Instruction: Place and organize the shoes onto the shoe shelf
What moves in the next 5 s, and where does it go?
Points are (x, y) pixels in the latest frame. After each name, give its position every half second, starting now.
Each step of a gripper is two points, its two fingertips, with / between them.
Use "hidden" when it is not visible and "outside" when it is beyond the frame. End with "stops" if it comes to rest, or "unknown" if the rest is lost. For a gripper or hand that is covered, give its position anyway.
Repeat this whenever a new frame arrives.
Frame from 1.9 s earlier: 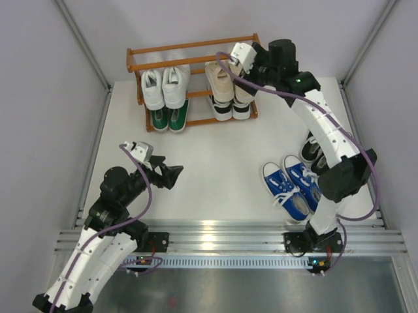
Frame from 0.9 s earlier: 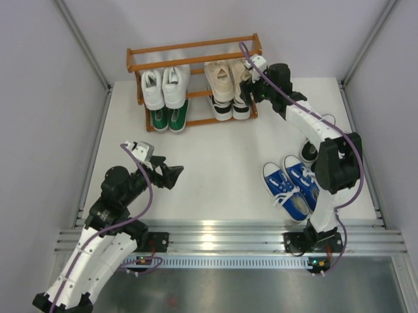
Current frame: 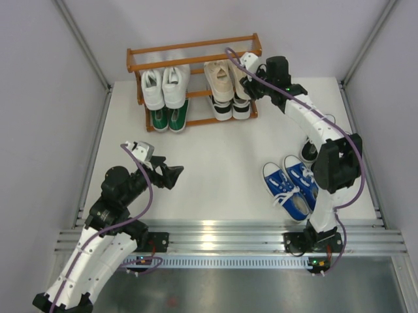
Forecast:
robot's left gripper: (166, 158)/(182, 166) (166, 158)/(183, 166) (166, 158)/(183, 166) (166, 158)/(183, 166) (166, 158)/(183, 166) (166, 158)/(183, 166) (166, 158)/(183, 166) (166, 158)/(183, 167) (166, 158)/(183, 166) (173, 161)/(191, 167) (228, 188)/(246, 189)
robot's right gripper: (244, 91)/(251, 84) (239, 91)/(245, 85) (236, 90)/(243, 84) (232, 85)/(240, 78) (234, 90)/(249, 78) (234, 88)/(247, 79) (236, 83)/(240, 81) (232, 83)/(241, 79) (236, 94)/(253, 81) (280, 147)/(294, 128) (292, 159)/(309, 143)

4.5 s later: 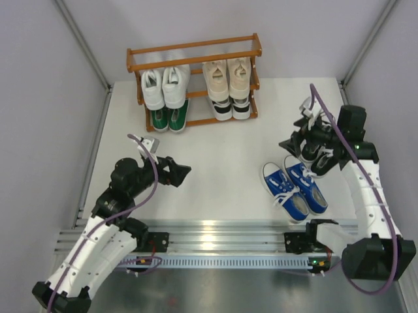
blue sneaker: (285, 192) (285, 192) (285, 192) (285, 192) (287, 192) (265, 189) (248, 180) (239, 178) (239, 179) (245, 172) (247, 166)
robot's left gripper: (172, 161)/(190, 167) (224, 187)/(242, 189) (269, 196)/(284, 190) (276, 201)/(292, 195) (278, 202)/(286, 201) (259, 197)/(261, 197) (231, 184)/(233, 185) (224, 180)/(226, 180) (226, 183)/(227, 184) (214, 182)/(226, 191) (213, 196)/(223, 205)
robot's right gripper: (280, 143)/(294, 124) (291, 159)/(308, 143) (296, 158)/(315, 144) (296, 157)/(315, 144) (296, 157)/(315, 144) (296, 157)/(315, 144) (288, 160)/(304, 145) (261, 162)/(266, 152) (245, 160)/(246, 159) (253, 152)/(254, 151) (258, 146)/(259, 145)

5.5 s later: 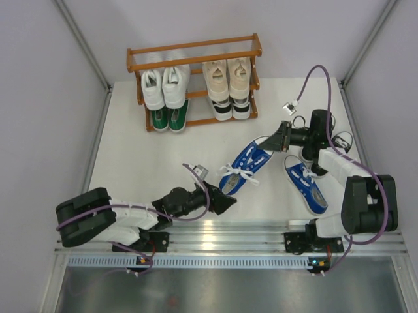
blue sneaker: (247, 166) (246, 162) (244, 162) (235, 151) (225, 140) (192, 95) (155, 51) (147, 51) (142, 50) stops
robot's left gripper: (226, 191)/(236, 199) (224, 183)/(233, 187) (224, 181)/(228, 182) (220, 179)/(224, 180) (203, 171)/(209, 172) (186, 124)/(192, 122) (151, 85)/(156, 78) (145, 83)/(149, 75) (142, 77)/(145, 68) (142, 78)/(148, 58) (142, 79)/(150, 59)
robot's right gripper: (258, 145)/(259, 145) (258, 143)/(259, 143) (258, 144)/(259, 143) (259, 149)/(262, 144) (274, 143)/(283, 132) (277, 143)/(287, 132) (278, 142)/(290, 131) (279, 142)/(290, 131) (279, 142)/(290, 130) stops

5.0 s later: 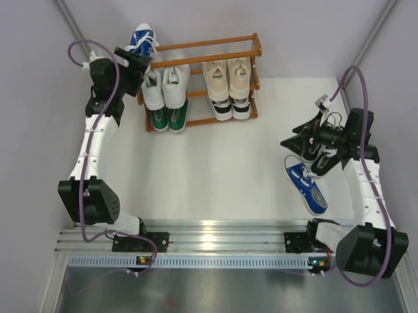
blue sneaker: (306, 185) (306, 185) (306, 185) (300, 182) (283, 174) (270, 189) (267, 199) (262, 194) (257, 185) (252, 176) (245, 177)
robot's left gripper: (142, 78)/(150, 58) (144, 98)/(156, 82) (167, 164)/(178, 160) (168, 168)/(179, 167) (184, 172)/(196, 169) (217, 173)/(229, 169) (214, 175)/(226, 171) (206, 186)/(217, 185) (206, 195)/(217, 189) (214, 185)/(222, 175) (218, 179)/(226, 168)
robot's right gripper: (281, 142)/(293, 130) (286, 148)/(300, 132) (312, 188)/(315, 168) (311, 197)/(312, 186) (302, 175)/(302, 175) (267, 170)/(267, 169) (273, 188)/(268, 171) (286, 195)/(279, 183) (274, 185)/(274, 184) (264, 172)/(264, 172) (256, 177)/(256, 177)

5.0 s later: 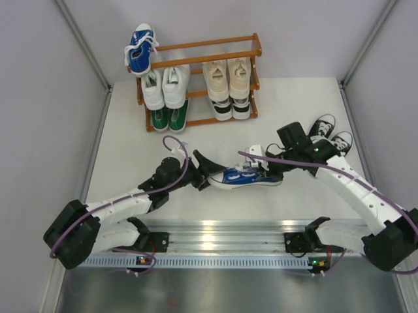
blue sneaker: (245, 177) (235, 175) (230, 179) (227, 183) (229, 180) (230, 178) (233, 173) (233, 158) (207, 94) (182, 51) (182, 45)
robot's left gripper: (218, 178)/(226, 168) (217, 171)/(219, 169) (206, 163)/(208, 162) (206, 167)/(209, 166) (208, 165)/(210, 164) (208, 165)/(210, 164) (209, 163)/(211, 161) (185, 140)/(199, 141) (140, 145)/(163, 147) (133, 154)/(156, 155) (131, 155)/(154, 156)
robot's right gripper: (255, 178)/(255, 177) (261, 191)/(255, 167) (270, 205)/(258, 183) (264, 209)/(253, 194) (264, 207)/(253, 191) (262, 202)/(255, 192) (257, 196)/(256, 195) (260, 181)/(259, 180) (231, 130)/(231, 128) (187, 82)/(187, 81) (184, 75)/(184, 73)

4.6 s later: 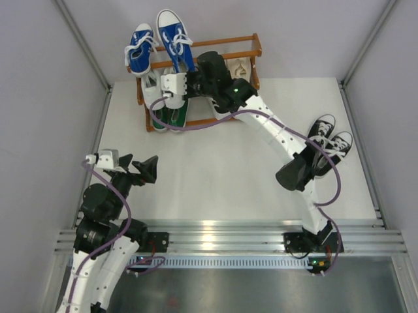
blue sneaker: (176, 43) (185, 46) (192, 48) (192, 48) (192, 48) (192, 48) (192, 48) (190, 48) (174, 48) (167, 48) (166, 48)
robot's left gripper: (132, 154)/(156, 156) (131, 155)/(154, 156) (131, 155)/(154, 156) (134, 154)/(158, 156) (150, 123)/(174, 128) (172, 67)/(193, 66) (174, 61)/(192, 60) (181, 55)/(182, 55) (164, 54)/(165, 54) (160, 55)/(160, 55) (157, 56)/(159, 56)
robot's right gripper: (183, 81)/(183, 80) (184, 73)/(184, 70) (181, 67)/(183, 49) (182, 72)/(185, 42) (229, 124)/(236, 93) (261, 170)/(267, 147) (261, 171)/(266, 147) (261, 170)/(266, 146) stops

